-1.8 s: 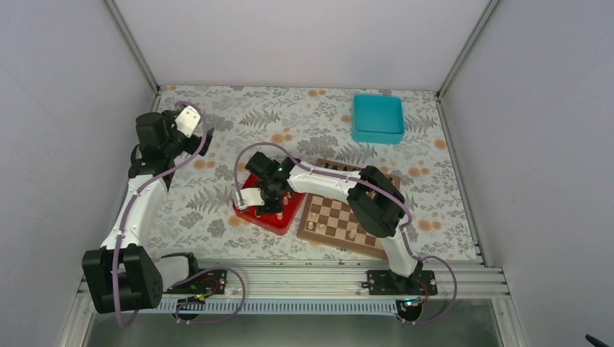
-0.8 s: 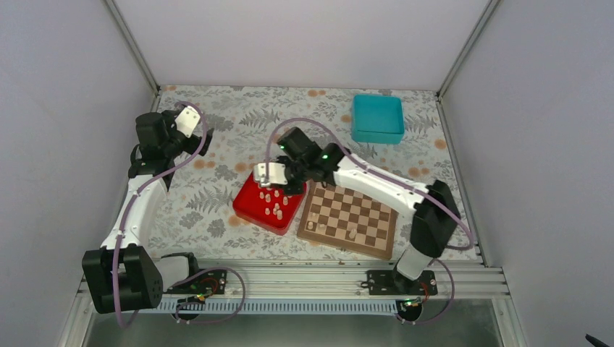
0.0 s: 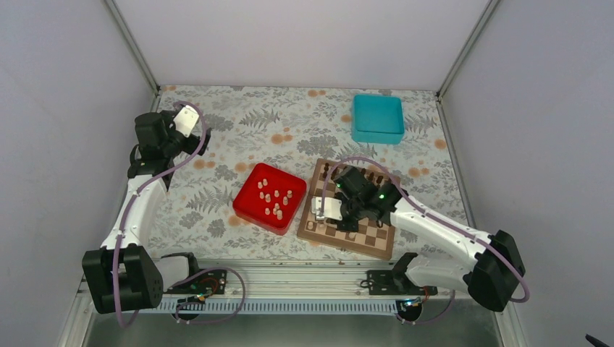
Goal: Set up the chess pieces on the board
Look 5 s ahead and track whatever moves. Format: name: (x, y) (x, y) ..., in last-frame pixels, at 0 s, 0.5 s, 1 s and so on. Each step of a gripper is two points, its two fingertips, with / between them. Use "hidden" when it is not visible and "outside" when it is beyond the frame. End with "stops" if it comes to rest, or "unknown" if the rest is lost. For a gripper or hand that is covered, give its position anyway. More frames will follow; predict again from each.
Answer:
robot's right gripper: (328, 220)/(328, 217) (338, 230)/(338, 227) (341, 231)/(340, 227) (341, 234)/(340, 228) (333, 221)/(333, 208) (296, 199)/(295, 186) (279, 200)/(278, 192) (282, 215)/(280, 207) (281, 216)/(279, 208) (281, 217)/(279, 210) (278, 209)/(277, 206)

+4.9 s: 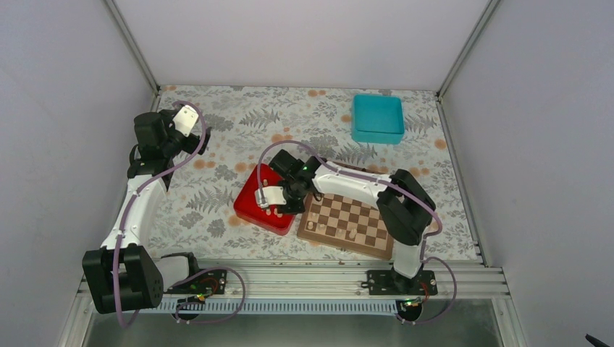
robot's right gripper: (279, 211)/(278, 208) (303, 190)/(303, 187) (343, 219)/(344, 215) (349, 232)/(349, 229) (346, 234)/(346, 230) (342, 231)/(342, 228) (339, 230)/(339, 227) (335, 227)/(335, 224) (340, 228)/(339, 225) stops

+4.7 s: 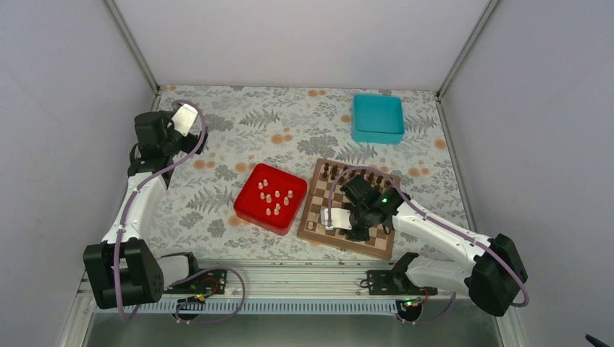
robot's right gripper: (340, 232)/(340, 229) (340, 232)/(340, 229) (342, 232)/(341, 225) (335, 228)/(334, 215) (331, 228)/(330, 217) (329, 225)/(329, 220) (330, 227)/(330, 224) (330, 228)/(329, 222) (308, 206)/(307, 194) (277, 196)/(276, 185) (271, 201)/(270, 191)

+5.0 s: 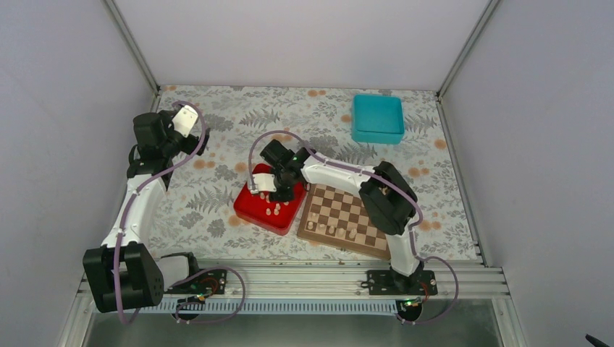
robot's left gripper: (180, 113)/(209, 129) (183, 113)/(211, 130) (246, 121)/(259, 147) (284, 186)/(283, 200) (284, 195)/(283, 205) (287, 192)/(286, 203) (288, 195)/(287, 204) (290, 199)/(289, 205) (288, 200)/(288, 203) (319, 181)/(319, 184) (365, 218)/(364, 221)
robot's right gripper: (271, 201)/(270, 191) (272, 201)/(270, 187) (306, 171)/(311, 142) (363, 148)/(383, 125) (362, 155)/(383, 133) (362, 154)/(383, 133) (361, 155)/(382, 134) (361, 155)/(382, 134) (361, 155)/(382, 133) (368, 153)/(390, 133) (388, 142)/(415, 128)

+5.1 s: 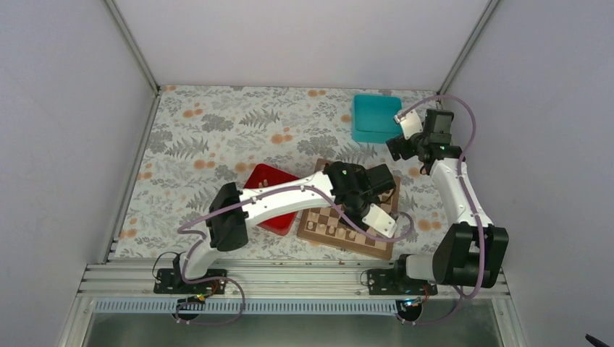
robot's left gripper: (369, 226)/(368, 228) (369, 240)/(368, 242) (366, 242)/(364, 244) (366, 241)/(364, 243) (366, 240)/(365, 242) (366, 240)/(364, 242) (365, 239)/(364, 241) (364, 237)/(359, 244) (384, 224)/(377, 234) (305, 179)/(301, 194) (267, 188)/(266, 201)

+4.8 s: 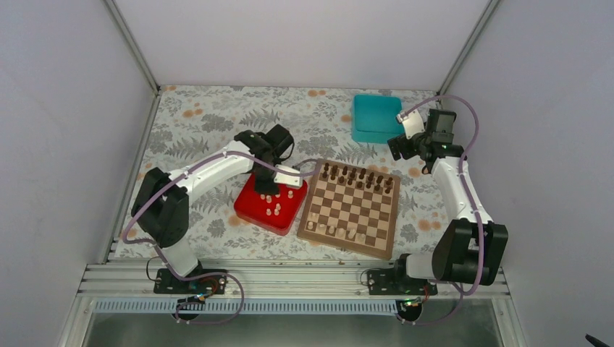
robot's left gripper: (275, 180)/(273, 195) (268, 187)/(267, 200) (270, 191)/(269, 202) (271, 193)/(270, 204) (271, 197)/(271, 200) (279, 187)/(278, 190) (350, 184)/(349, 187) (381, 232)/(378, 235) (376, 240)/(373, 243) stops
robot's right gripper: (390, 142)/(417, 129) (389, 143)/(417, 130) (389, 143)/(417, 130) (389, 143)/(417, 130) (389, 143)/(417, 130) (390, 143)/(417, 130) (392, 143)/(420, 130) (403, 142)/(432, 132) stops

